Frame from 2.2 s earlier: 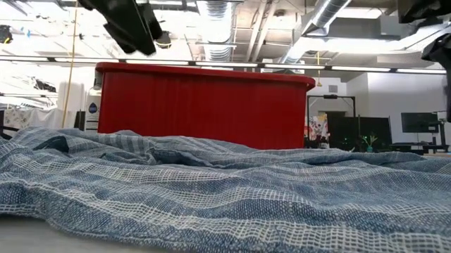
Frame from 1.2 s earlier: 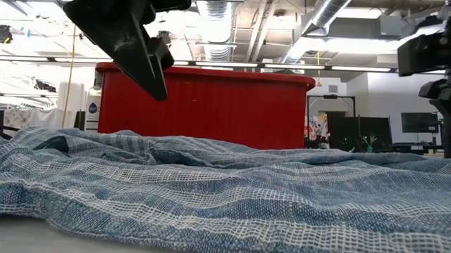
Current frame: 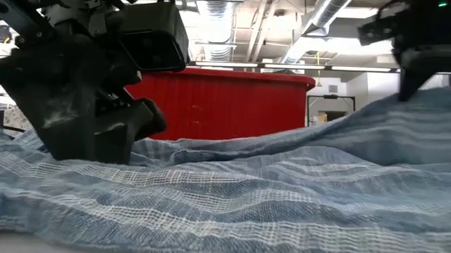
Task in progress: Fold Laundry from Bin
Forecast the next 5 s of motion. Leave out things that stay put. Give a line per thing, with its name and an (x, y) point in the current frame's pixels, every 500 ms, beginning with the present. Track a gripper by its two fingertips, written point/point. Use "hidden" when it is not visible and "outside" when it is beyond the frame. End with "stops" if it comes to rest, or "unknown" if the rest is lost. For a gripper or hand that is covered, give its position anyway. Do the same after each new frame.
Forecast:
blue plaid shirt: (240, 184) (236, 184) (233, 184) (230, 187) (227, 189) (224, 191) (224, 191) (219, 186) (217, 184) (221, 189) (223, 194)
robot's left gripper: (83, 209)/(44, 205) outside outside (45, 104)/(31, 69) (118, 59)/(101, 45) (110, 128)/(64, 128) (112, 155)/(86, 163) (101, 123)/(100, 123) (160, 66)/(160, 66) (163, 74)/(163, 75) (156, 65)/(156, 64)
robot's right gripper: (410, 96)/(410, 96) (371, 98)/(371, 98) (350, 102)/(353, 97) (334, 92)/(344, 86) (348, 55)/(353, 58) (376, 55)/(381, 59) (389, 47)/(394, 53) (441, 18)/(433, 34) outside/(449, 86) outside/(446, 90) (448, 83)/(442, 89)

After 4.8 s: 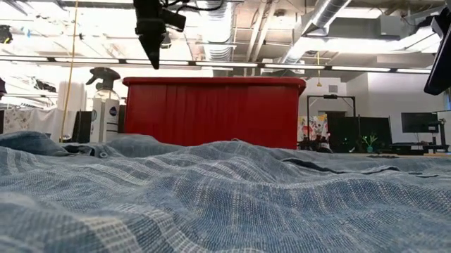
robot's left gripper: (157, 68)/(157, 68) (166, 47)/(166, 45) (129, 116)/(129, 116) (99, 145)/(99, 145) (56, 168)/(56, 168) (19, 168)/(19, 168) (101, 115)/(101, 115) (47, 170)/(47, 170) (54, 135)/(54, 135) (159, 22)/(162, 14) (144, 93)/(155, 90)
robot's right gripper: outside/(444, 89) (411, 101)/(416, 105) (386, 129)/(387, 129) (419, 174)/(419, 174) (393, 172)/(393, 172) (355, 134)/(355, 134) (377, 164)/(377, 164) (443, 186)/(443, 186) (423, 129)/(424, 129) (372, 90)/(382, 92) (365, 102)/(378, 99)

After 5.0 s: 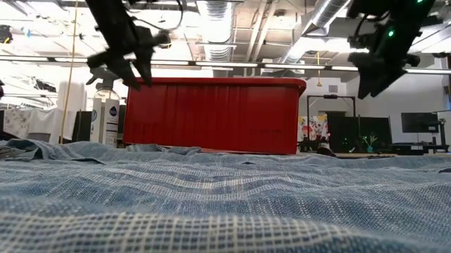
robot's left gripper: (143, 90)/(153, 87) (148, 113)/(157, 109) (149, 113)/(157, 109) (133, 117)/(141, 115) (122, 140)/(132, 139) (119, 142)/(129, 143) (122, 159)/(133, 159) (126, 146)/(136, 148) (128, 159)/(137, 160) (131, 161)/(131, 161) (131, 161)/(131, 161)
robot's right gripper: (364, 99)/(377, 97) (342, 137)/(350, 134) (347, 160)/(347, 158) (348, 162)/(348, 160) (349, 162)/(348, 160) (349, 162)/(348, 160) (350, 162)/(349, 160) (350, 162)/(348, 160) (350, 162)/(348, 160) (355, 162)/(352, 161) (358, 166)/(358, 166)

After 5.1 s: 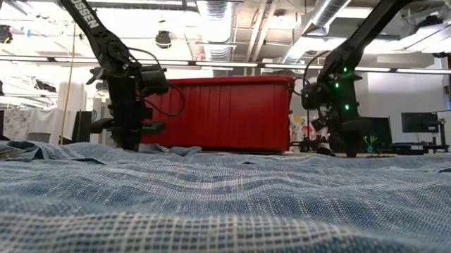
blue plaid shirt: (223, 198) (223, 198) (223, 198) (223, 198) (223, 198) (224, 198) (224, 197) (225, 194) (226, 191) (228, 189) (228, 185)
robot's left gripper: (134, 158)/(134, 158) (144, 142)/(144, 142) (141, 142)/(147, 143) (139, 148)/(147, 149) (132, 149)/(142, 150) (138, 167)/(139, 167) (134, 153)/(134, 153) (141, 129)/(141, 129) (141, 114)/(141, 114) (141, 113)/(141, 113) (139, 82)/(139, 82)
robot's right gripper: (356, 161)/(356, 161) (346, 140)/(346, 140) (343, 141)/(342, 141) (353, 157)/(352, 155) (349, 170)/(346, 168) (352, 172)/(352, 171) (349, 148)/(348, 148) (347, 130)/(347, 130) (354, 117)/(354, 117) (376, 97)/(377, 97) (383, 98)/(383, 98)

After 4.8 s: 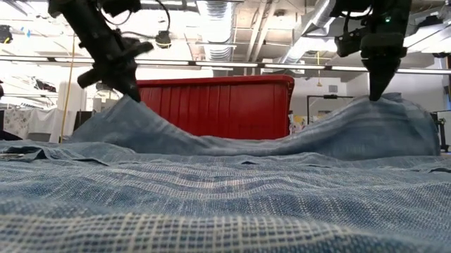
robot's left gripper: (140, 99)/(140, 99) (137, 77)/(137, 77) (127, 75)/(127, 75) (116, 75)/(116, 75) (111, 95)/(111, 95) (103, 95)/(103, 95) (100, 95)/(100, 95) (68, 114)/(61, 107) (63, 119)/(62, 118) stops
robot's right gripper: (381, 100)/(381, 100) (394, 95)/(394, 95) (430, 102)/(430, 102) (448, 123)/(448, 123) outside/(447, 127) (411, 103)/(402, 109) (281, 90)/(281, 98) (268, 123)/(269, 128) (255, 105)/(255, 111) (203, 104)/(205, 110) (187, 136)/(190, 140)

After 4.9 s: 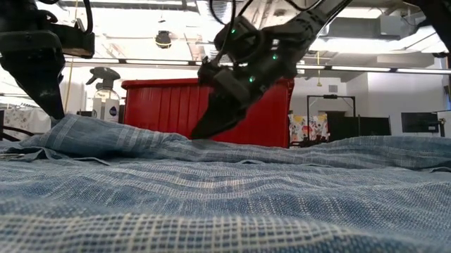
robot's left gripper: (62, 120)/(61, 118) (64, 119)/(64, 117) (67, 118)/(67, 117) (67, 118)/(66, 117) (66, 118)/(66, 117) (56, 111)/(56, 104) (101, 93)/(107, 80) (83, 130)/(85, 129) (73, 153)/(76, 156) (60, 168)/(64, 173) (57, 170)/(59, 174)
robot's right gripper: (189, 135)/(192, 139) (187, 134)/(189, 137) (188, 135)/(190, 137) (187, 149)/(188, 150) (185, 138)/(185, 138) (190, 144)/(190, 144) (193, 142)/(189, 143) (243, 122)/(239, 125) (312, 172)/(311, 172) (351, 112)/(349, 113) outside

